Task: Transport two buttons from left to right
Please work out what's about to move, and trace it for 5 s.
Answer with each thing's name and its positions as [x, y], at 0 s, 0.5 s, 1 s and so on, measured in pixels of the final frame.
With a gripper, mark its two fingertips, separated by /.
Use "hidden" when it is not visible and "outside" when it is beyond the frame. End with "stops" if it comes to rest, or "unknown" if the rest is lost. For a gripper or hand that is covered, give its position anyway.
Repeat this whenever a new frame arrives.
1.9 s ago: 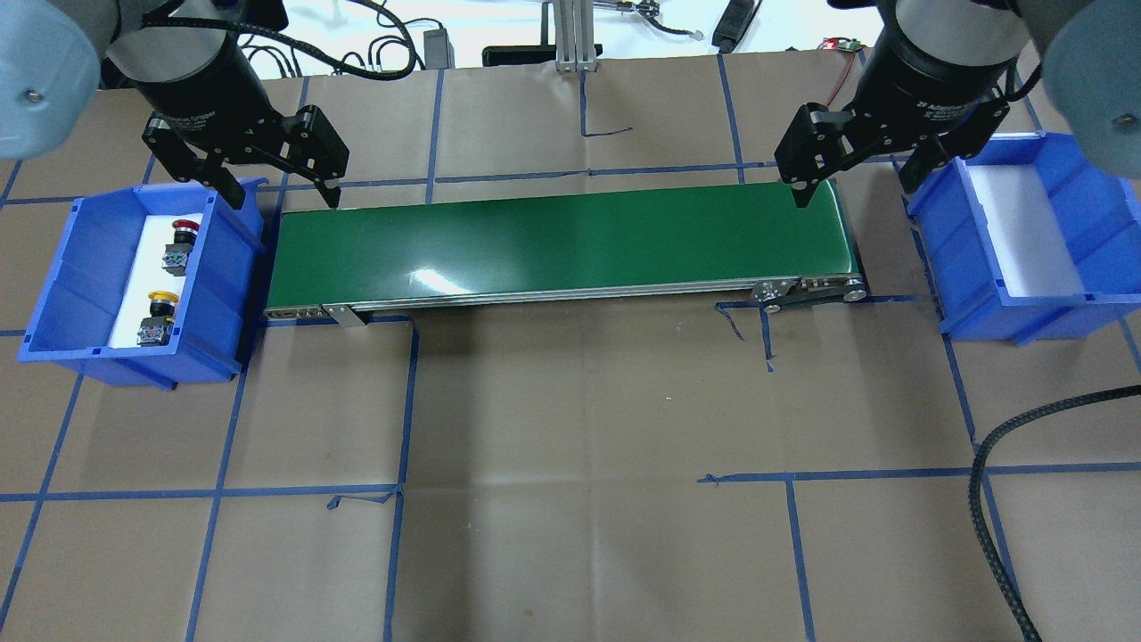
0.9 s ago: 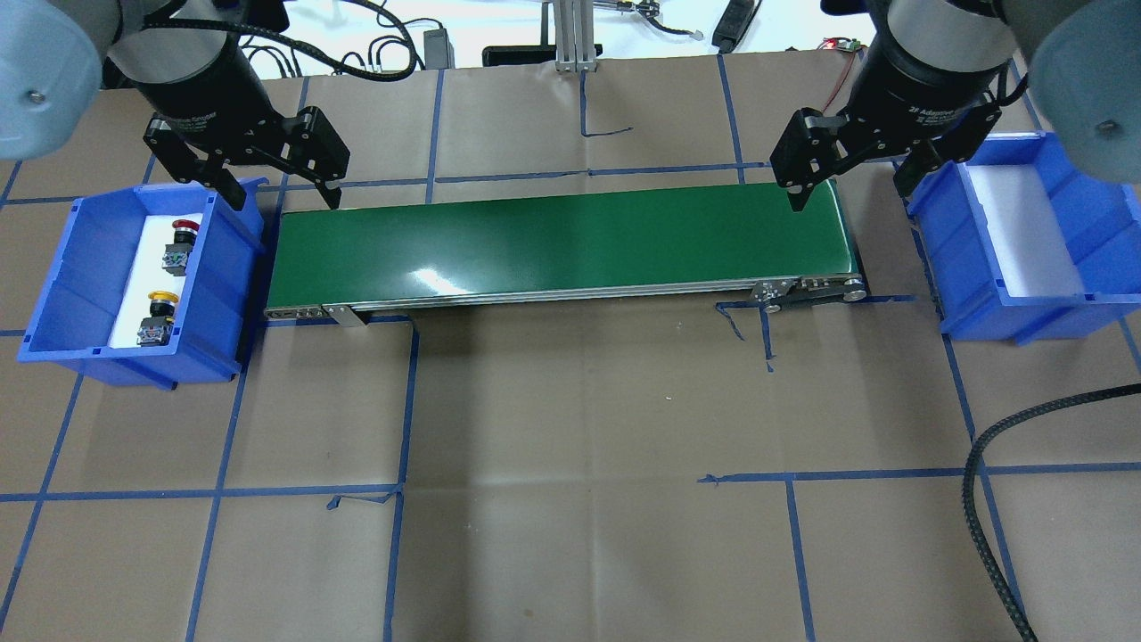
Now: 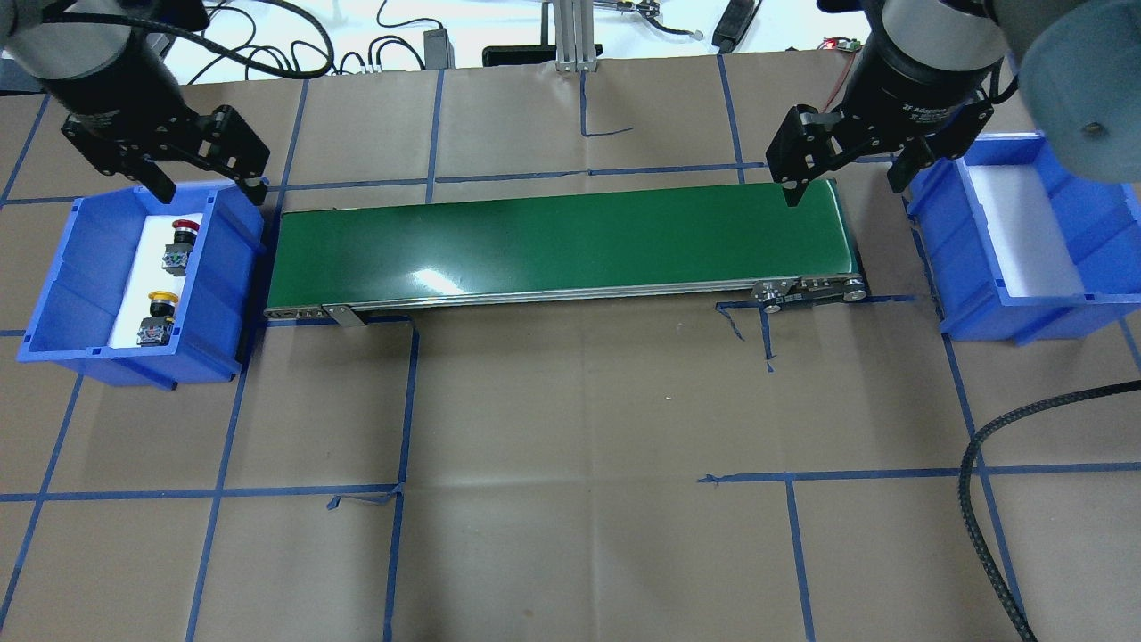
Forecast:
yellow push button: [159, 317] [159, 317] [159, 317] [159, 317] [159, 317] [159, 317] [159, 317] [153, 313] [141, 304] [111, 283] [71, 249]
robot's left gripper: [173, 197]/[257, 198] [32, 219]/[112, 215] outside/[66, 231] [45, 262]/[114, 258] [99, 292]/[161, 289] [130, 313]/[189, 312] [138, 324]/[196, 323] [149, 329]/[194, 327] [151, 320]/[178, 318] [109, 291]/[139, 289] [65, 255]/[97, 252]

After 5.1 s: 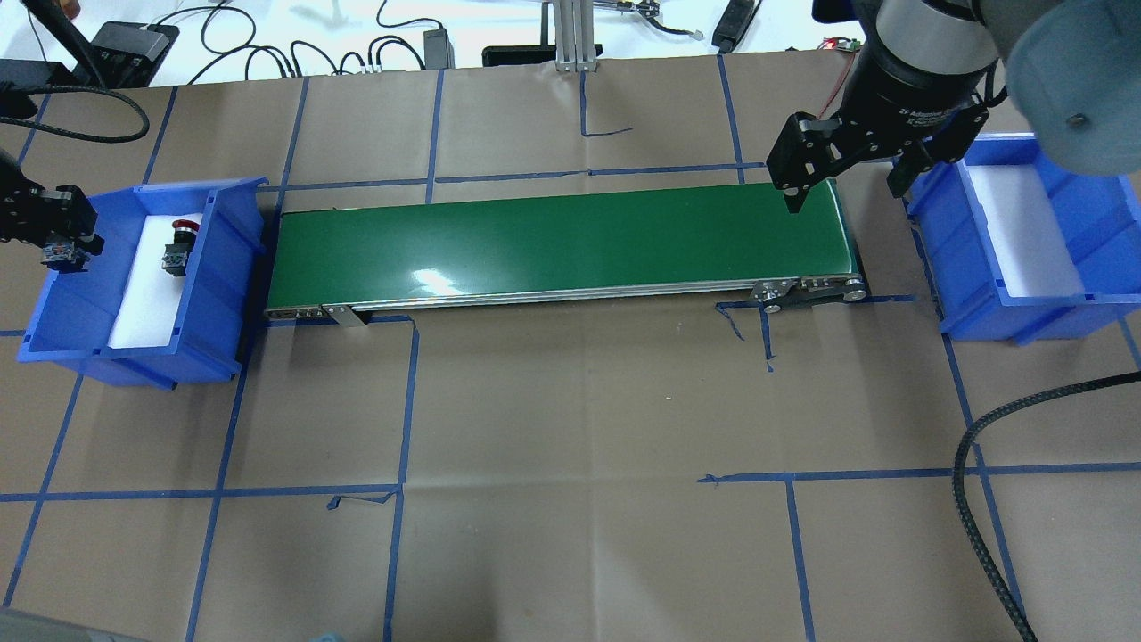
yellow push button: [66, 244] [164, 217] [297, 226] [337, 242] [350, 248] [367, 251] [381, 247] [395, 246] [410, 246] [423, 245] [438, 243]
robot's left gripper: [69, 252]/[100, 249] [166, 222]/[198, 219] [294, 232]/[325, 230] [337, 254]/[365, 253] [342, 255]/[371, 254] [310, 227]/[372, 226] [273, 202]/[342, 200] [222, 175]/[293, 172] [121, 189]/[192, 186] [80, 219]/[146, 214] [108, 234]/[170, 229]

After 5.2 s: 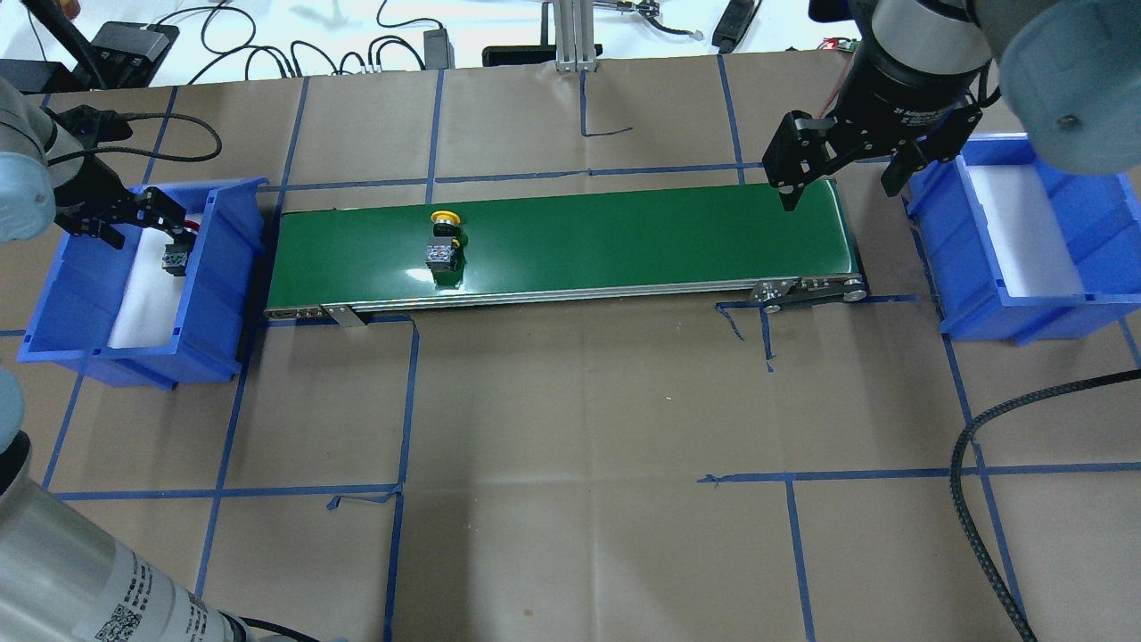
yellow push button: [444, 243] [459, 242] [473, 240] [488, 239] [502, 237] [515, 237] [530, 236] [545, 235] [560, 233] [576, 232] [591, 231]
red push button: [180, 246] [180, 246] [180, 246] [174, 241] [153, 224] [107, 196] [144, 197] [215, 208] [260, 222] [302, 236] [317, 244]
robot's left gripper: [122, 242]/[182, 237] [142, 253]/[199, 248] [150, 258]/[206, 253] [162, 255]/[198, 252] [147, 235]/[174, 233] [94, 202]/[124, 199] [125, 193]/[156, 192] [208, 211]/[239, 211] [262, 214]/[293, 214] [296, 238]/[325, 238] [311, 251]/[339, 251]

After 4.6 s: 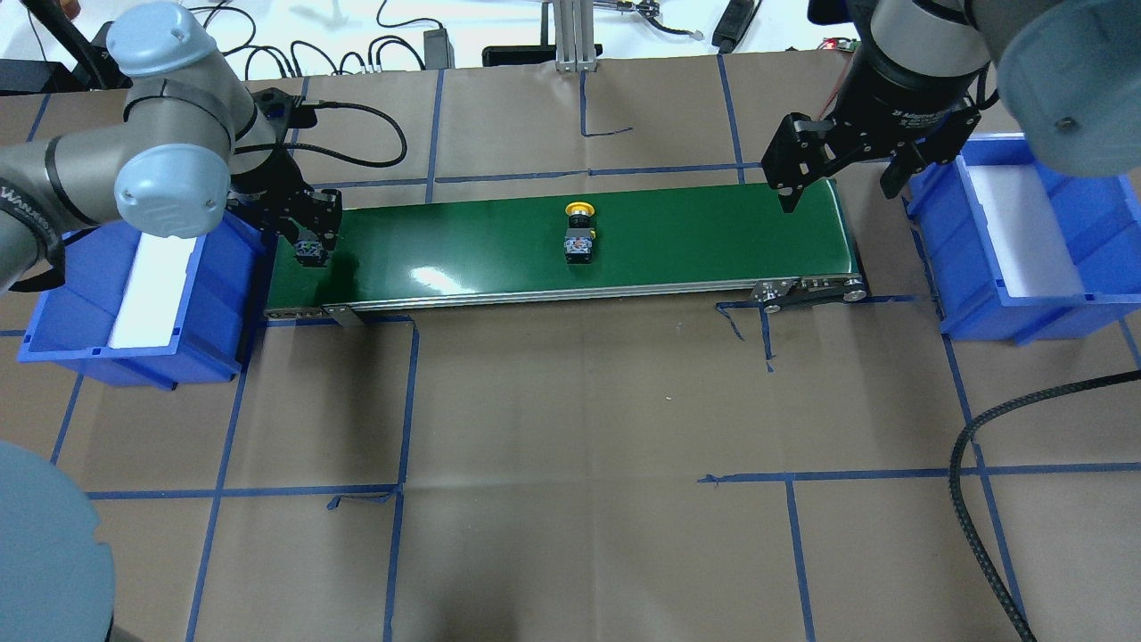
yellow push button: [579, 232] [595, 231] [611, 230] [627, 229] [641, 228] [658, 227] [673, 226] [689, 225] [705, 223] [720, 223] [735, 222]
red push button: [312, 239] [319, 245] [332, 248] [351, 248] [367, 248] [382, 248] [398, 246] [415, 246] [429, 245] [443, 243] [459, 242]
robot's left gripper: [302, 242]/[331, 242] [312, 252]/[340, 252] [297, 242]/[348, 242] [261, 219]/[329, 218] [230, 208]/[307, 206] [255, 220]/[338, 219] stops
robot's right gripper: [788, 204]/[881, 191] [788, 204]/[881, 191] [788, 204]/[881, 192] [782, 200]/[873, 188] [770, 172]/[857, 161] [757, 147]/[837, 136] [748, 133]/[823, 122] [739, 148]/[810, 137] [735, 162]/[803, 154] [730, 176]/[797, 170] [726, 203]/[791, 197]

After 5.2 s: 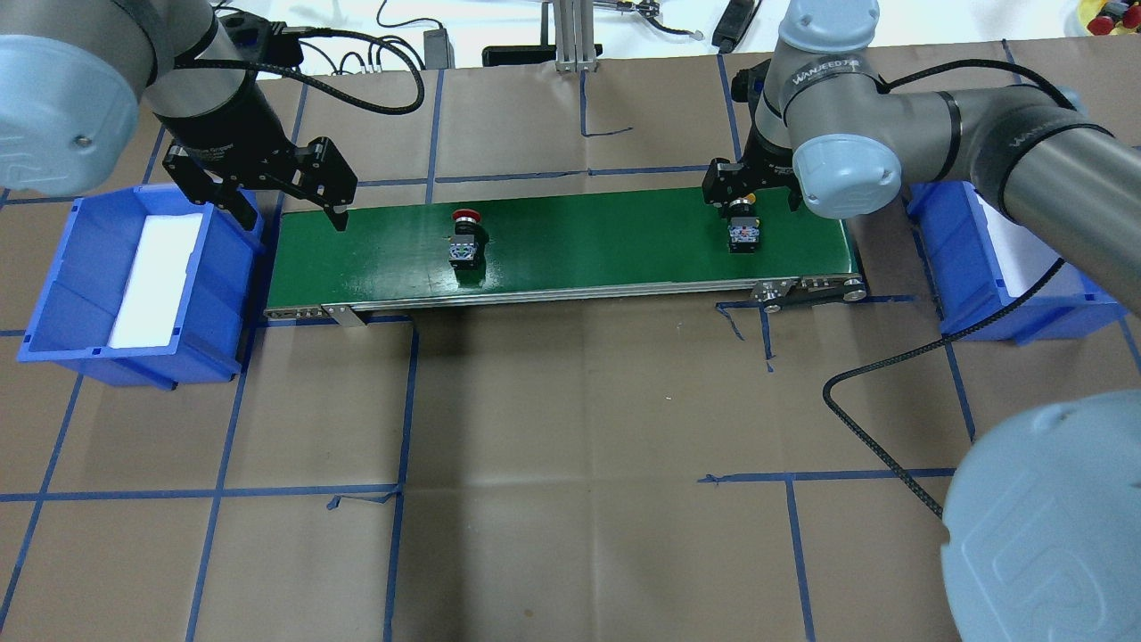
yellow push button: [742, 221] [758, 220] [781, 210] [869, 152] [1034, 164] [1074, 215] [1041, 250] [1035, 270] [1029, 274] stops
red push button: [465, 241] [479, 241] [494, 239] [508, 237] [522, 237] [536, 235] [551, 234] [566, 233] [581, 232] [594, 232] [610, 230]
robot's right gripper: [725, 210]/[789, 204] [725, 220]/[787, 214] [763, 213]/[792, 209] [852, 148]/[886, 144] [1015, 155]/[1054, 149] [1052, 213]/[1086, 209] [1017, 244]/[1047, 239] [1013, 271]/[1042, 267] [1010, 279]/[1042, 276] [1000, 273]/[1064, 267] [1010, 244]/[1080, 238]

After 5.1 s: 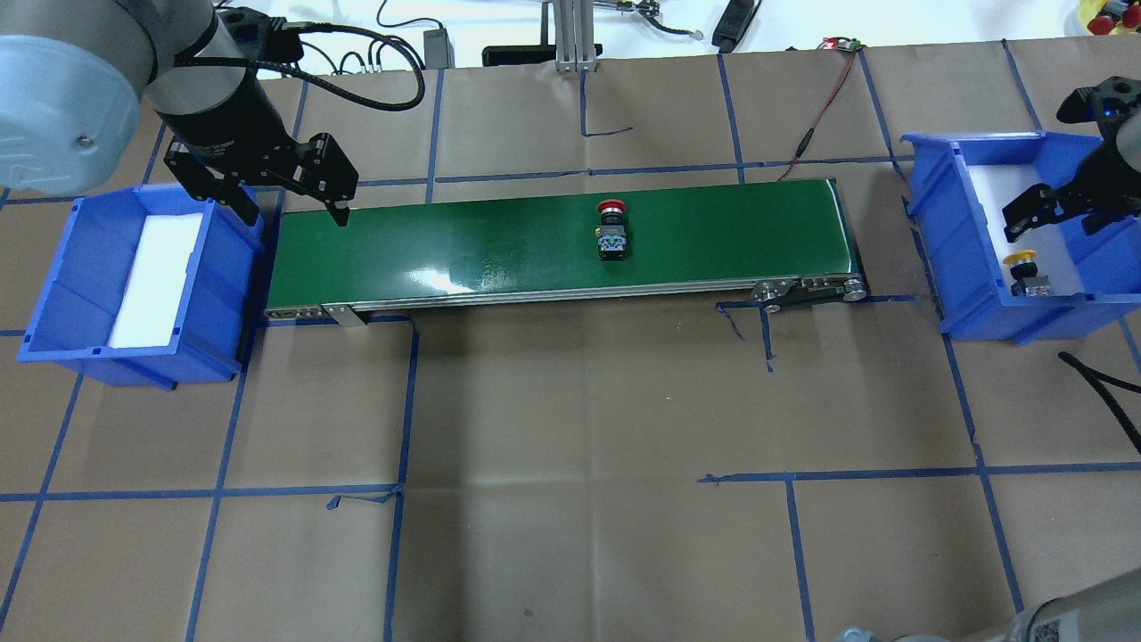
red push button: [611, 230] [626, 229] [641, 228] [656, 228] [672, 226] [688, 225] [703, 225] [719, 223] [736, 222] [753, 221] [767, 221]
robot's right gripper: [1011, 237]/[1082, 231] [982, 186]/[1063, 184] [863, 171]/[947, 178] [772, 210]/[854, 213] [766, 231]/[848, 234] [761, 237]/[840, 239] [751, 240]/[826, 243] [741, 234]/[812, 237] [732, 231]/[798, 234] stops

